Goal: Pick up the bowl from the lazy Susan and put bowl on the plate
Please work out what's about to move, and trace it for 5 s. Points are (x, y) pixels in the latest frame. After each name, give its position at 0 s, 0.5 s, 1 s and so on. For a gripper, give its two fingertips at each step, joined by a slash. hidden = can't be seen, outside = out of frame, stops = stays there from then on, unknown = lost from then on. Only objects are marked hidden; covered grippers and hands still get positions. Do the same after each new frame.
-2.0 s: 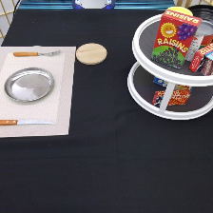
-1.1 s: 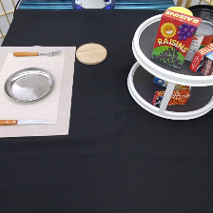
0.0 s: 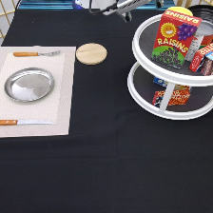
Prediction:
black bowl: (202, 19) (202, 19) (201, 19) (200, 19) (199, 18) (187, 17) (180, 17) stops
gripper: (131, 20)/(156, 9) (130, 36)/(153, 22) (125, 47)/(148, 34) (125, 48)/(147, 37) (125, 51)/(148, 40) (126, 62)/(150, 53) (128, 63)/(153, 54) (121, 40)/(148, 29) (120, 29)/(145, 20) (123, 35)/(147, 26) (122, 39)/(145, 31)

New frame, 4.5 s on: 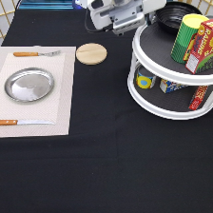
black bowl: (179, 18) (179, 18) (177, 19) (168, 22) (162, 27) (160, 30) stops
gripper: (123, 35)/(147, 26) (122, 39)/(145, 31) (120, 45)/(143, 38) (119, 54)/(143, 47) (126, 66)/(151, 58) (128, 64)/(156, 55) (117, 39)/(148, 26) (111, 21)/(140, 8) (110, 24)/(136, 15) (121, 20)/(147, 10) (122, 30)/(147, 21)

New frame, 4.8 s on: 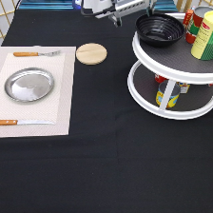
black bowl: (160, 30) (160, 30) (163, 30) (168, 27) (163, 21) (144, 9) (112, 7) (85, 16) (66, 24) (47, 36) (27, 49)
gripper: (122, 25)/(147, 16) (126, 29)/(151, 21) (140, 21)/(156, 15) (145, 22)/(146, 22) (141, 20)/(141, 20) outside outside (72, 3)/(72, 3) (67, 10)/(67, 10) (54, 17)/(54, 17) (36, 29)/(36, 29)

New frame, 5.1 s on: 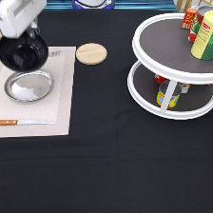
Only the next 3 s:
black bowl: (23, 52) (24, 61) (24, 70) (24, 77) stops
gripper: (35, 34)/(35, 34) (39, 55)/(39, 55) (30, 55)/(30, 55) (37, 62)/(37, 62) (40, 63)/(40, 63) (43, 53)/(39, 64) (40, 33)/(34, 54)

